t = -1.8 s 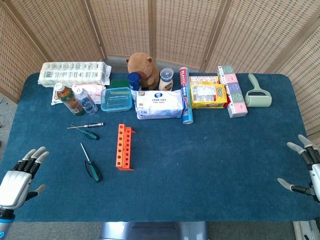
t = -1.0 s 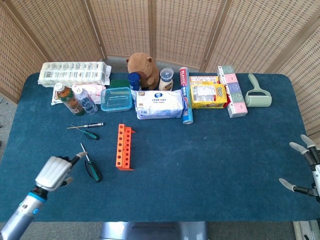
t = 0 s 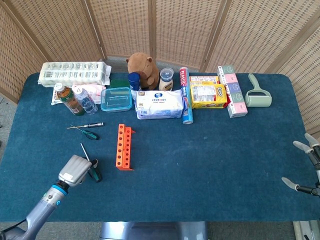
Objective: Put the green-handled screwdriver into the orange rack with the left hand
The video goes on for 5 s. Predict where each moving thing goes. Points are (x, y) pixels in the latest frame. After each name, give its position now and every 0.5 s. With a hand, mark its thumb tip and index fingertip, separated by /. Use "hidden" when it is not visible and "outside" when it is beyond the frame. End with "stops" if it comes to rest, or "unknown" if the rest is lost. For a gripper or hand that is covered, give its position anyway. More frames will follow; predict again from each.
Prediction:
large green-handled screwdriver: (91, 166) (91, 166) (91, 166) (91, 166) (91, 166) (91, 166) (92, 165) (92, 164) (91, 163) (87, 162) (82, 160)
left hand: (84, 179)/(95, 166) (86, 179)/(98, 166) (89, 178)/(99, 166) (90, 177)/(100, 167) (92, 176)/(100, 167) (92, 176)/(100, 169) (93, 176)/(99, 169) (92, 175)/(98, 168) (89, 174)/(97, 167) (81, 172)/(89, 162) (72, 173)/(83, 160)

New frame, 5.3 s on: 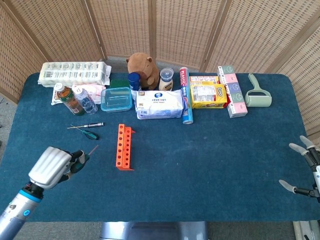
large green-handled screwdriver: (82, 161) (85, 170) (90, 167) (95, 166) (98, 168) (101, 169) (100, 168) (102, 168) (103, 167) (103, 166) (104, 163)
left hand: (70, 175)/(82, 161) (73, 181)/(81, 168) (81, 175)/(89, 164) (87, 174)/(94, 162) (90, 175)/(98, 163) (93, 177)/(101, 165) (93, 175)/(101, 164) (97, 175)/(103, 163) (97, 174)/(104, 163) (97, 173)/(105, 162) (97, 170)/(104, 159)

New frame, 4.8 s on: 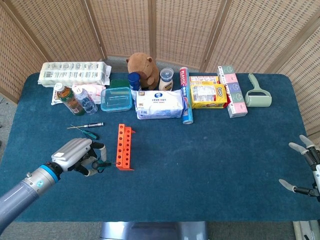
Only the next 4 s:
large green-handled screwdriver: (103, 164) (105, 162) (106, 160) (109, 159) (112, 158) (113, 155) (115, 156) stops
left hand: (97, 171)/(104, 160) (98, 168)/(105, 157) (99, 166)/(106, 155) (103, 165)/(109, 154) (106, 163)/(112, 152) (107, 160)/(117, 139) (108, 156)/(120, 130) (108, 153)/(120, 129) (106, 151)/(118, 127)

